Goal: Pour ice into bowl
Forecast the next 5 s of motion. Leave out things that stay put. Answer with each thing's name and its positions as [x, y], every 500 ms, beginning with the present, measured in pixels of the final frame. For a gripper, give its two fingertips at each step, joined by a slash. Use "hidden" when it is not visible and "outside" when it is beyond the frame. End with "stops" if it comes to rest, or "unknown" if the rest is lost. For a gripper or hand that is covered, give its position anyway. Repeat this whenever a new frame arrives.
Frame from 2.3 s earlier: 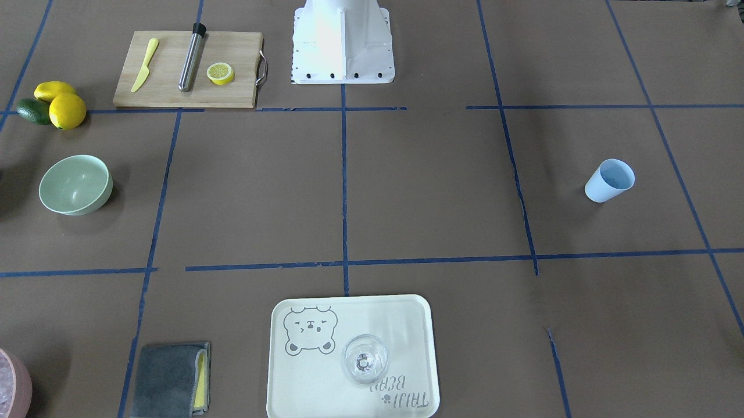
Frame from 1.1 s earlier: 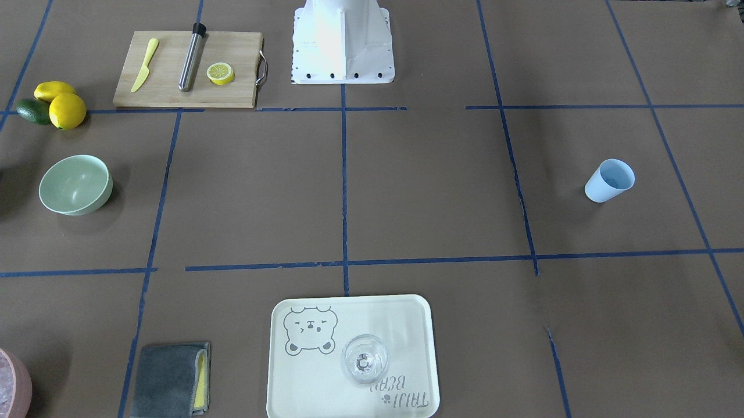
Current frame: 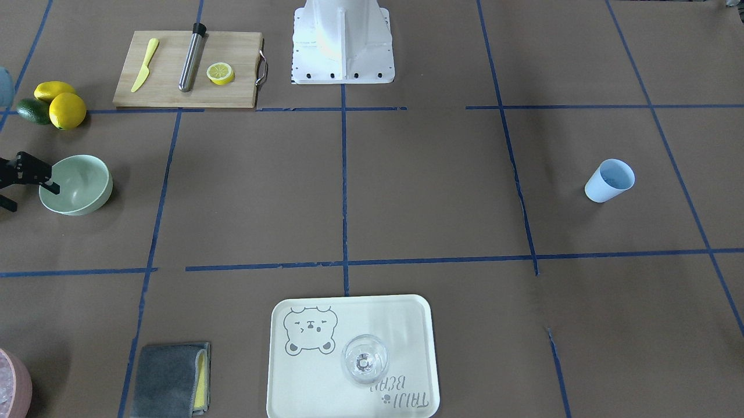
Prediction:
light green bowl: [76, 185] [135, 196] [194, 207] [261, 214] [368, 200] [428, 190] stops
robot's right gripper: [43, 192]/[1, 209] [48, 201]/[29, 209] [75, 220]/[73, 221] [232, 231]/[231, 231] [360, 207]/[358, 207] [402, 194]/[400, 194] [404, 190]/[379, 193] [319, 204]/[272, 212] [116, 237]/[58, 258] outside outside

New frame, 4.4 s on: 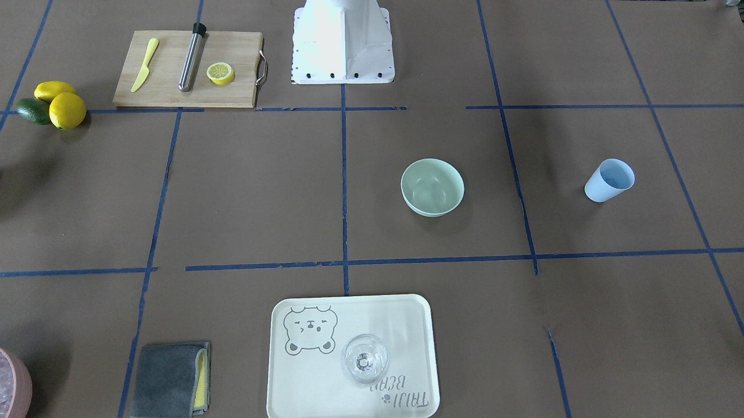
robot's left gripper: outside outside outside/[712, 166] [686, 165]/[645, 150] [651, 158]/[611, 149] [624, 156]/[587, 152] [628, 171]/[590, 169] [622, 181]/[585, 179] [621, 188]/[584, 187] stops

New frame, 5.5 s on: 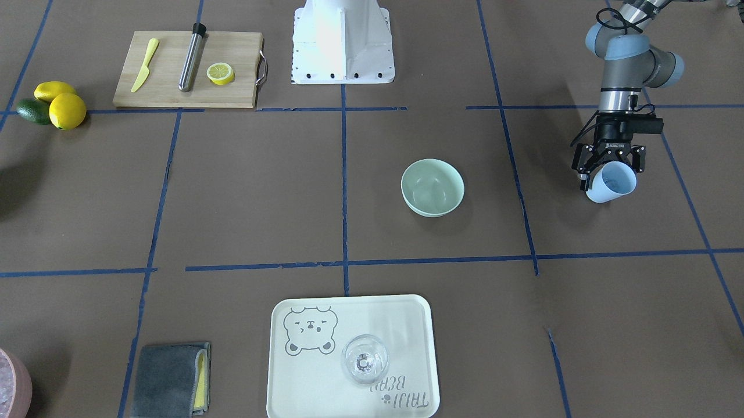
light blue cup: [611, 182] [611, 182] [607, 179] [601, 177] [590, 178] [578, 179] [550, 181] [513, 183] [489, 185] stops
robot's left gripper: [623, 191]/[586, 191] [621, 193]/[585, 193] [617, 195]/[590, 195] [608, 192]/[577, 189] [587, 195]/[555, 188] [584, 198]/[551, 192] [583, 206]/[548, 203] [534, 207]/[507, 206] [496, 203]/[478, 202] [488, 201]/[479, 202] [492, 201]/[489, 203]

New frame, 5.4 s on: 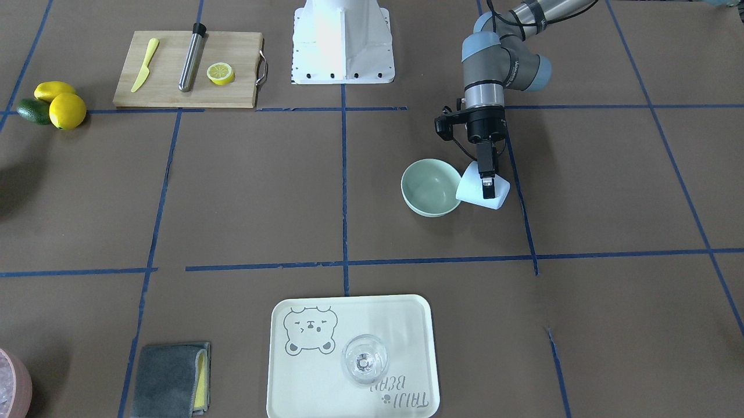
light blue cup: [482, 186] [482, 185] [481, 184] [479, 181] [477, 173] [474, 160] [470, 146] [474, 144] [509, 150] [561, 160] [612, 170]
robot's left gripper: [492, 200]/[495, 203] [489, 198]/[496, 201] [486, 196]/[495, 199] [486, 195]/[496, 198] [486, 184]/[491, 192] [488, 178]/[477, 185] [483, 167]/[456, 162] [476, 167]/[448, 152] [509, 171]/[484, 158] [594, 179]/[567, 172] [636, 189]/[608, 187]

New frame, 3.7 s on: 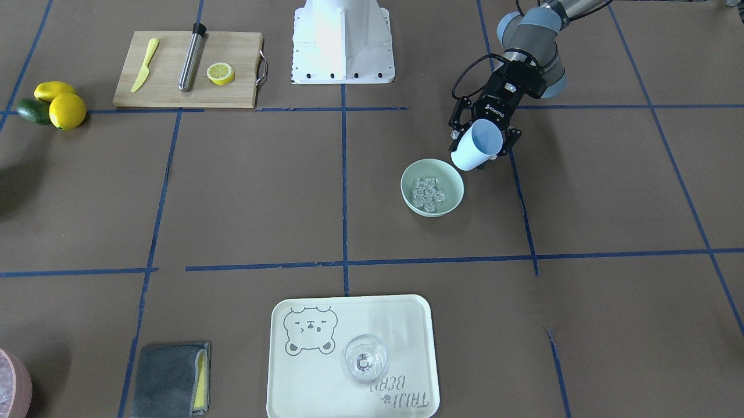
light blue cup: [477, 144] [528, 154] [579, 164] [631, 174] [629, 177] [620, 179] [612, 180] stops
robot's left gripper: [480, 169]/[454, 153] [539, 175]/[513, 163] [617, 183]/[589, 178] [642, 191]/[615, 190] [643, 193]/[615, 193] [628, 194]/[600, 194] [623, 192]/[591, 191] [626, 188]/[588, 187] [625, 186]/[586, 183] [632, 183]/[591, 180] [656, 188]/[611, 183]

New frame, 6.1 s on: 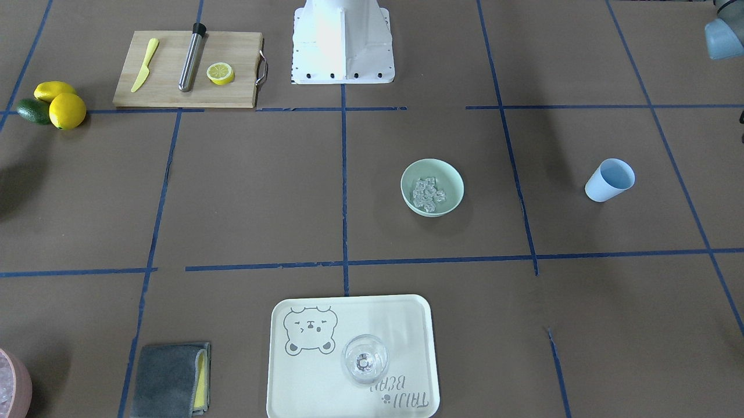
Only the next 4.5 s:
light green bowl: [432, 187] [432, 187] [432, 187] [432, 187] [432, 187] [432, 187] [432, 187] [434, 187] [436, 190] [366, 199]
ice cubes: [428, 194] [428, 194] [428, 194] [428, 194] [428, 194] [428, 194] [428, 194] [430, 195] [434, 198] [372, 207]
robot's right gripper: outside outside outside [67, 169]/[15, 189] [246, 171]/[197, 186] [380, 188]/[332, 193] [425, 196]/[383, 200] [414, 199]/[394, 201] [409, 196]/[407, 197] [341, 209]/[339, 210]

